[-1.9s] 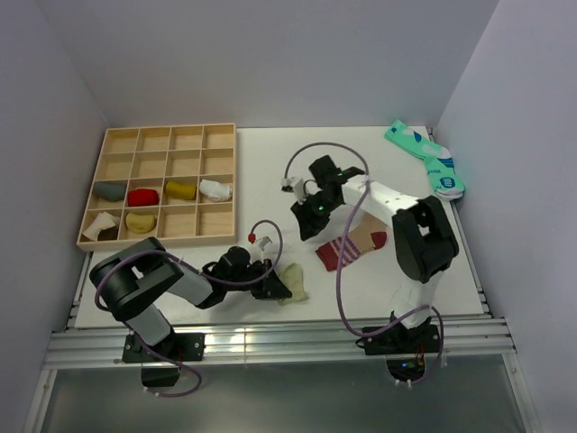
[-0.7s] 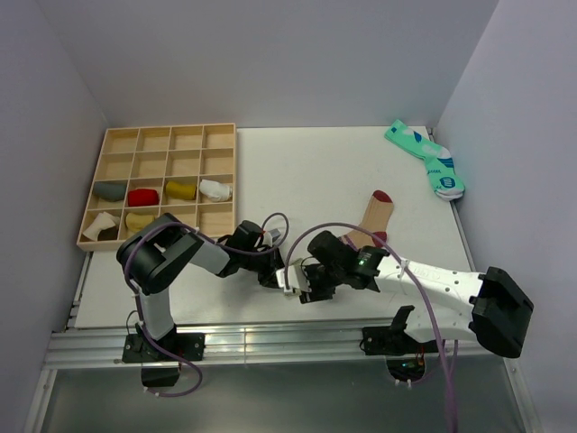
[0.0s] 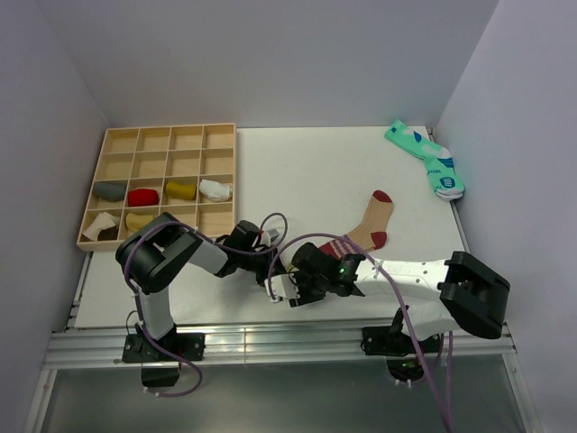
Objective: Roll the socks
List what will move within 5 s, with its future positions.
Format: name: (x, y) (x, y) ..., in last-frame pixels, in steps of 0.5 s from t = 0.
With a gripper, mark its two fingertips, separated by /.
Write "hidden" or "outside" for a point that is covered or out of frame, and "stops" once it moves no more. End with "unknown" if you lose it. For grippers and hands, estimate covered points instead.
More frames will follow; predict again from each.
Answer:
pale green sock: hidden hidden hidden (297, 275) (299, 274) (300, 274) (302, 275) (305, 276) (307, 276) (309, 277) (312, 280)
robot's left gripper: (294, 287)/(294, 287) (293, 286)/(293, 286) (284, 269)/(288, 267) (273, 274)/(276, 273) (275, 274)/(279, 273) (284, 273)/(288, 274) (295, 271)/(301, 275) (296, 276)/(303, 282) (301, 280)/(304, 282) (307, 284)/(307, 284) (310, 289)/(310, 289)
robot's right gripper: (302, 295)/(298, 283) (299, 290)/(299, 287) (303, 293)/(303, 291) (302, 282)/(302, 280) (304, 282)/(304, 281) (306, 282)/(306, 282) (306, 283)/(307, 283) (310, 283)/(310, 283) (310, 282)/(311, 282) (313, 283)/(315, 280) (314, 271)/(318, 264)

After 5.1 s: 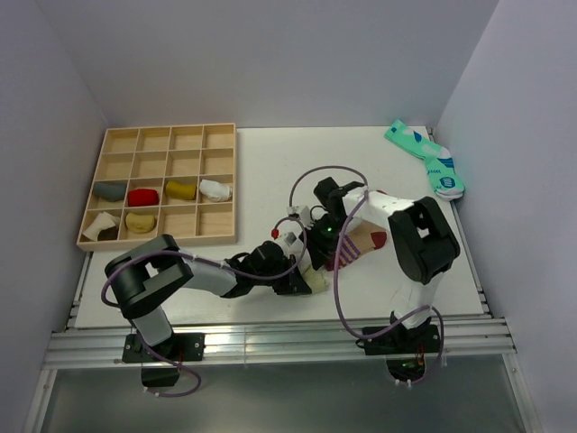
robot's left gripper: (310, 291)/(310, 291) (303, 292)/(303, 292) (303, 292)/(303, 292) (303, 292)/(303, 292) (303, 291)/(303, 291) (298, 290)/(301, 288) (281, 279)/(286, 277) (280, 280)/(285, 280) (291, 271)/(300, 275) (302, 278)/(310, 283) (309, 282)/(311, 284)
robot's right gripper: (314, 268)/(319, 261) (326, 262)/(329, 250) (323, 292)/(321, 274) (314, 298)/(310, 281) (312, 297)/(309, 283) (309, 291)/(308, 286) (306, 288)/(306, 284) (307, 282)/(307, 280) (312, 288)/(312, 286) stops

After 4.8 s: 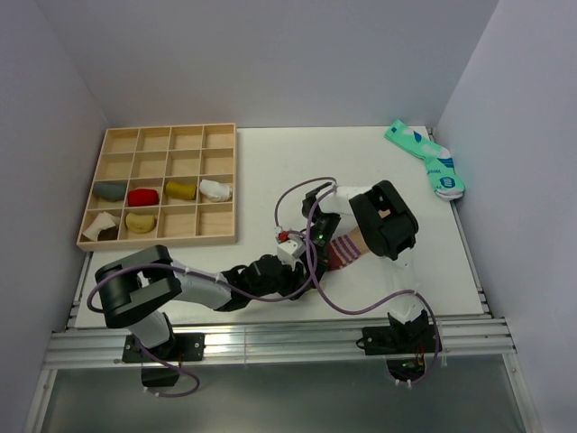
pale green sock: hidden (314, 282) (314, 282) (313, 281) (313, 281) hidden hidden hidden (301, 277) stops
robot's left gripper: (305, 281)/(311, 285) (311, 283)/(311, 284) (311, 282)/(312, 282) (309, 280)/(310, 280) (310, 280)/(310, 280) (309, 280)/(309, 279) (309, 279)/(309, 279) (299, 277)/(304, 276) (269, 275)/(277, 272) (282, 286)/(292, 283) (299, 292)/(307, 287)
robot's right gripper: (313, 287)/(313, 285) (314, 285)/(316, 281) (322, 263)/(324, 256) (334, 272)/(335, 260) (328, 288)/(326, 274) (320, 290)/(317, 275) (317, 291)/(314, 277) (309, 285)/(308, 278) (307, 282)/(307, 277) stops

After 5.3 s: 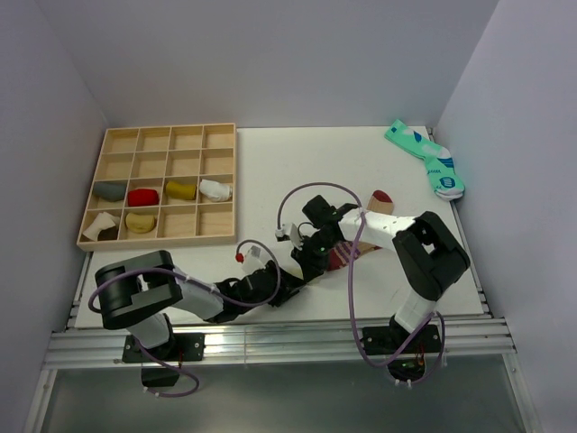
pale green sock: (305, 274) (305, 274) (305, 274) (306, 275) (308, 276) (310, 278) (310, 279) (308, 276) (301, 261) (271, 228) (211, 212)
robot's left gripper: (298, 289)/(305, 282) (302, 287)/(307, 278) (296, 283)/(300, 274) (300, 281)/(304, 272) (301, 280)/(305, 270) (303, 278)/(305, 271) (306, 278)/(307, 274) (306, 274)/(307, 271) (298, 264)/(300, 261) (271, 228)/(272, 225) (176, 201)/(178, 197)
robot's right gripper: (306, 279)/(307, 276) (307, 279)/(308, 275) (308, 279)/(308, 275) (309, 278)/(310, 275) (310, 278)/(310, 275) (309, 282)/(310, 278) (312, 284)/(312, 280) (313, 283)/(314, 271) (331, 259)/(335, 246) (337, 251)/(343, 239) (337, 244)/(343, 233)

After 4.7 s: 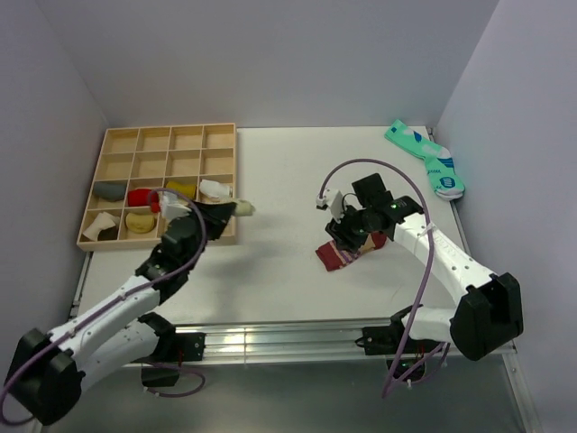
pale green sock: (238, 207) (198, 215) (181, 217) stops
robot's left gripper: (232, 207)/(233, 204) (169, 211)/(170, 208) (176, 222)/(178, 219) (176, 219)/(178, 216) (176, 218)/(178, 214) (175, 222)/(179, 212) (169, 219)/(175, 207) (180, 208)/(186, 197) (197, 200)/(204, 190) (200, 196)/(206, 187) (200, 196)/(207, 187)
robot's right gripper: (337, 247)/(343, 235) (337, 244)/(342, 233) (337, 243)/(343, 232) (339, 243)/(344, 232) (339, 244)/(344, 233) (340, 247)/(345, 236) (341, 244)/(346, 234) (336, 253)/(341, 244) (325, 258)/(333, 248) (319, 264)/(327, 254) (323, 258)/(327, 254)

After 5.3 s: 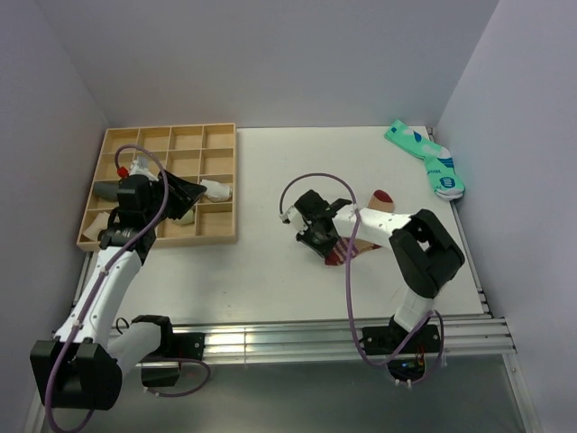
tan and red striped sock: (363, 233) (346, 235) (332, 237) stops
robot's left gripper: (197, 196)/(203, 188) (192, 199)/(199, 190) (204, 211)/(210, 205) (237, 227)/(239, 226) (277, 249)/(281, 251) (308, 249)/(312, 252) (314, 259)/(318, 264) (318, 261)/(321, 267) (321, 264)/(322, 266) stops
robot's right gripper: (321, 255)/(324, 251) (301, 267)/(301, 263) (315, 276)/(316, 273) (309, 283)/(309, 282) (314, 278)/(314, 277) (320, 271)/(320, 271) (322, 270)/(323, 270) (323, 270)/(324, 270) (324, 271)/(325, 271) (325, 267)/(328, 265) (340, 247)/(344, 245)

